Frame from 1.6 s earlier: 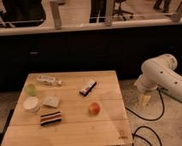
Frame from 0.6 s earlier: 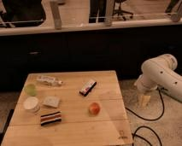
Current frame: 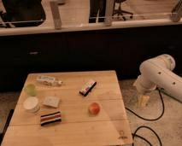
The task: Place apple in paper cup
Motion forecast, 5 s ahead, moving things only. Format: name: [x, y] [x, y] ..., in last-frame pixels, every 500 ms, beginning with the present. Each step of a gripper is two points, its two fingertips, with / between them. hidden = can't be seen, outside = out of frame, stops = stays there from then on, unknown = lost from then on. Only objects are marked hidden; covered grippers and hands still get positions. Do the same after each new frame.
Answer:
robot's right gripper: [139, 105]/[133, 84] [131, 105]/[124, 86] [122, 105]/[112, 86] [116, 105]/[105, 88] [111, 107]/[99, 90] [108, 107]/[96, 92] [106, 108]/[94, 93] [104, 110]/[91, 95] [101, 111]/[89, 97] [99, 111]/[88, 99] [96, 108]/[90, 102]

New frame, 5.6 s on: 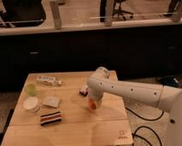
red apple: [93, 104] [91, 101] [87, 99] [82, 97] [77, 96] [72, 95] [67, 94] [61, 94] [56, 94] [51, 94] [44, 95]
robot's right gripper: [92, 102]/[91, 101] [90, 98]/[89, 97] [88, 97]/[85, 96] [81, 95]/[80, 93] [75, 93]/[73, 92] [70, 94]/[66, 92] [71, 96]/[59, 90] [62, 94]/[57, 91] [55, 92]/[53, 91] [49, 92]/[47, 92] [43, 94]/[40, 93]

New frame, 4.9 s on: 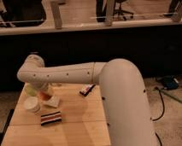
red apple: [45, 95] [40, 96] [37, 97] [33, 98] [30, 99] [28, 99] [26, 100] [24, 100] [23, 100] stops
robot's right gripper: [43, 94]/[41, 93] [38, 95]/[34, 95] [36, 97]/[28, 96] [33, 98]/[22, 97] [30, 98]/[19, 98] [29, 98]/[17, 98] [25, 98]/[15, 98] [23, 99]/[14, 99] [23, 99]/[13, 99] [22, 99]/[12, 99] [22, 99]/[11, 99]

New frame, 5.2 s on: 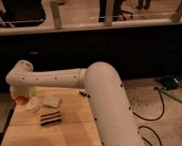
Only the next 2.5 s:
robot's right gripper: [22, 99]/[10, 99] [21, 99]/[10, 99] [20, 99]/[11, 99] [20, 98]/[10, 99] [17, 98]/[12, 99] [17, 98]/[12, 99]

